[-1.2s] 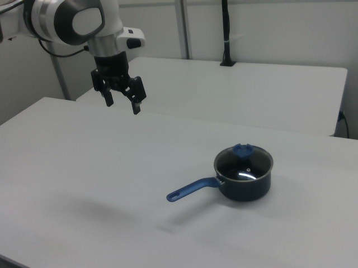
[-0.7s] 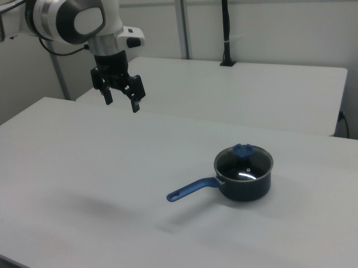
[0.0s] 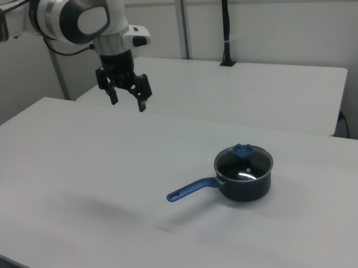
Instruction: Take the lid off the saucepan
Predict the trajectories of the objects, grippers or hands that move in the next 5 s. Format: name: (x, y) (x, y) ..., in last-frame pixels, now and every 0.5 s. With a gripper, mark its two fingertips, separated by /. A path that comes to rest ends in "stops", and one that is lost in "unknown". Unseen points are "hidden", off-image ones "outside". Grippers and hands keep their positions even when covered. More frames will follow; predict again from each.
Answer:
glass lid with blue knob: (243, 162) (243, 162) (243, 162) (244, 162) (245, 162) (232, 148) (187, 136) (124, 145) (124, 165) (124, 183) (125, 183)
gripper: (142, 109)/(116, 103) (188, 113)/(162, 109) (234, 139)/(209, 134) (250, 152)/(225, 147) (255, 158)/(235, 153) (253, 157)/(238, 151) (195, 123)/(179, 120) (123, 149)/(106, 147) (123, 170)/(109, 170) (130, 176)/(115, 175) (138, 155)/(118, 154)

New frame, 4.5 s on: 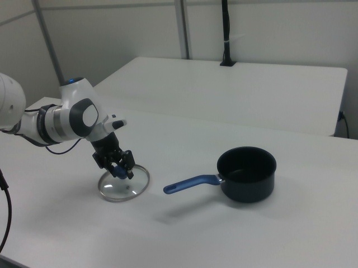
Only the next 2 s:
gripper: (129, 177)/(116, 176) (137, 158)/(117, 157) (149, 123)/(132, 117) (142, 110)/(119, 104) (144, 112)/(119, 107)

